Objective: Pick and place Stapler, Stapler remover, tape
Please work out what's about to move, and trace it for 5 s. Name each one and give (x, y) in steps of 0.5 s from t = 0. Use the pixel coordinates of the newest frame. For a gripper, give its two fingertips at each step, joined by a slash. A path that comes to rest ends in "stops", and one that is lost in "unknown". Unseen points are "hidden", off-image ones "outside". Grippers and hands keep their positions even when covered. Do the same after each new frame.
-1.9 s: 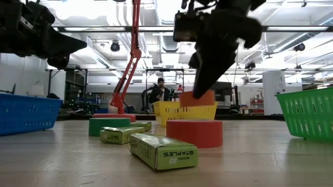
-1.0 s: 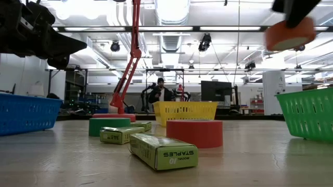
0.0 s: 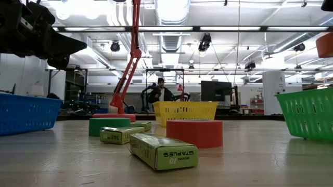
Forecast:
orange tape roll: (326, 46) (327, 47) (329, 53) (331, 69) (328, 67) (324, 92) (322, 109) stops
robot's right gripper: outside outside outside outside outside outside (287, 13)/(280, 24) (242, 17)/(241, 23) (219, 22)/(220, 27) (199, 7)/(199, 15) (193, 64)/(191, 68)

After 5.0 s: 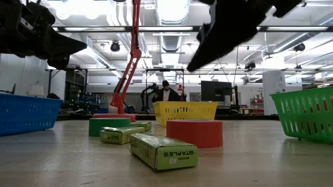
red tape roll: (195, 133) (195, 133) (196, 133) (194, 125) (208, 83) (259, 47) (318, 41) (330, 44) hidden hidden hidden
robot's right gripper: (193, 64)/(191, 68) (183, 80)/(179, 87) (194, 126)/(188, 129) (197, 123)/(196, 124) (200, 73)/(200, 74) (263, 33)/(261, 35) outside outside outside outside outside

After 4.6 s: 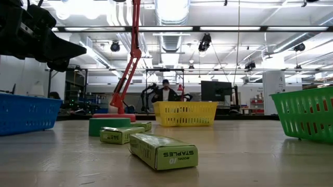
robot's left gripper: (83, 54)/(83, 54) (83, 54)/(83, 54) (83, 54)/(83, 54) (83, 54)/(83, 54) (83, 54)/(83, 54) (83, 55)/(82, 55) (85, 24)/(85, 24) (87, 24)/(87, 24) (107, 50)/(108, 43) (113, 85)/(115, 83) (111, 112)/(112, 113)
robot's right gripper: outside outside outside outside (266, 19)/(263, 24) (230, 26)/(230, 26) (248, 14)/(248, 14) (254, 39)/(254, 39) stops

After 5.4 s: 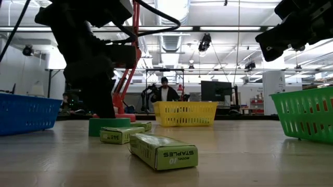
green tape roll: (109, 127) (161, 66) (186, 26) (189, 19) (204, 8) (210, 4) (212, 5) (214, 5) (224, 13) (249, 32) (305, 43)
robot's left gripper: (116, 117)/(116, 118) (154, 70)/(155, 71) (175, 16)/(177, 16) (176, 15)/(178, 15) (191, 5)/(194, 3) outside outside (199, 2)/outside (198, 2)/outside outside outside
robot's right gripper: (256, 39)/(256, 39) (257, 20)/(257, 20) (258, 20)/(258, 20) outside/(250, 8) outside/(236, 3) outside/(216, 13) outside/(220, 4) outside/(215, 2) outside (240, 14)/(236, 18) outside/(329, 28)

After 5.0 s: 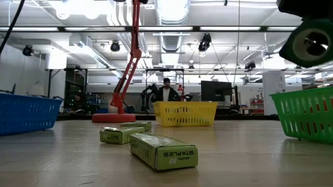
green tape roll: (309, 44) (325, 56) (329, 69) (328, 81) hidden hidden hidden hidden hidden hidden hidden
robot's left gripper: outside outside outside outside (181, 14)/(191, 8) (147, 77)/(148, 79) (136, 104)/(133, 106) (136, 112)/(133, 113) (137, 111)/(135, 112) (138, 112)/(136, 111) (138, 115)/(136, 115)
robot's right gripper: outside/(331, 31) outside outside outside outside/(322, 49) outside outside outside outside outside outside

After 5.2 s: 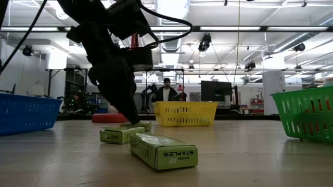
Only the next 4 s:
green staples box: (136, 126) (134, 127) (135, 127) (137, 127) (135, 116) (91, 88) hidden hidden hidden
robot's left gripper: (138, 115)/(137, 115) (135, 116)/(133, 116) (135, 116)/(132, 118) (134, 121)/(133, 123) (134, 114)/(133, 115) (89, 81)/(85, 76) (26, 67)/(25, 64) (10, 102)/(8, 102) (24, 97)/(23, 96)

